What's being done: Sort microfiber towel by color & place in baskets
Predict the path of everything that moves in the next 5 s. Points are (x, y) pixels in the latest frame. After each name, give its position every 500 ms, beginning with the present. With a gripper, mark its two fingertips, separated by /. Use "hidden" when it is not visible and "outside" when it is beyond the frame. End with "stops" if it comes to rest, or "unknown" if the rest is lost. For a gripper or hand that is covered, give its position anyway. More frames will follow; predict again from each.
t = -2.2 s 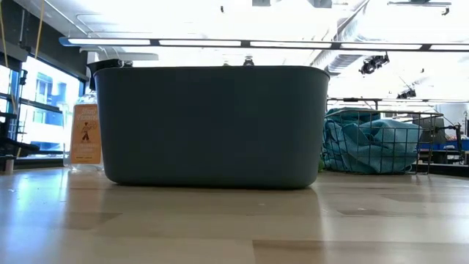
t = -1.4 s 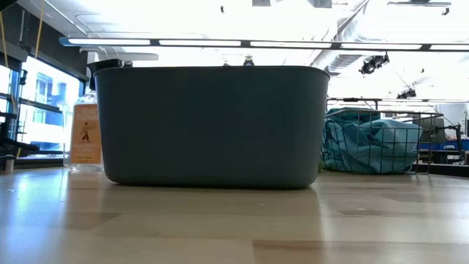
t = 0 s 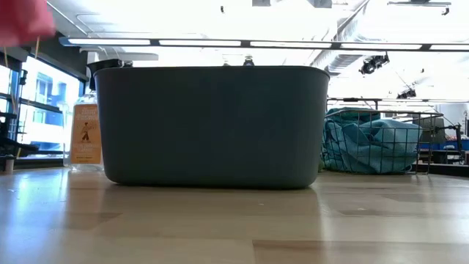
pink microfiber towel: (22, 18) hidden hidden (193, 14) (212, 19) (201, 25) (171, 55) (142, 76) hidden hidden hidden
robot's left gripper: outside outside outside outside outside outside (171, 21)/(171, 21) (146, 57)/(146, 57) (135, 94)/(135, 94) (119, 111)/(119, 111) (121, 128)/(121, 128)

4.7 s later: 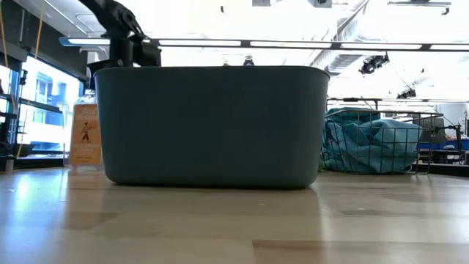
robot's left gripper: (120, 119)/(120, 119) (128, 131)/(128, 131) (132, 145)/(132, 145) (132, 149)/(134, 149) (128, 148)/(139, 148) (127, 146)/(141, 146) (134, 131)/(147, 131) (135, 110)/(147, 111) (134, 82)/(146, 81) (142, 64)/(153, 62) (154, 16)/(162, 8)

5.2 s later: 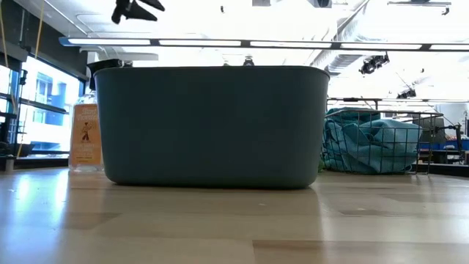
robot's left gripper: (157, 18)/(163, 9) (163, 11)/outside outside outside outside outside outside outside outside outside outside

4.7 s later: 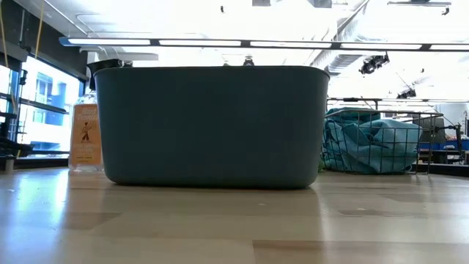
green microfiber towel: hidden hidden hidden hidden hidden (460, 147) (402, 35) (315, 16) (264, 6) (268, 7) (242, 27)

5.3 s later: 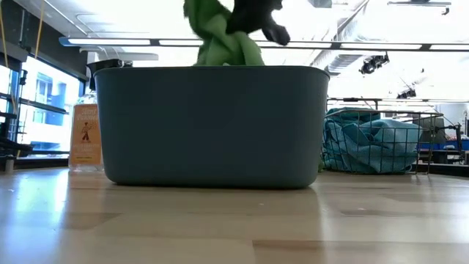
green microfiber towel: (226, 50) (199, 92) hidden hidden hidden hidden hidden hidden hidden hidden hidden
gray plastic basket: (213, 126) (213, 126) (209, 126) (195, 124) stops
robot's right gripper: (225, 37)/(225, 38) (222, 81)/(222, 81) (220, 146)/(220, 146) (204, 172)/(213, 175) (186, 150)/(213, 160) (191, 130)/(220, 142) (198, 85)/(223, 99) (250, 73)/(263, 76) (317, 74)/(329, 78) (306, 25)/(312, 42) outside

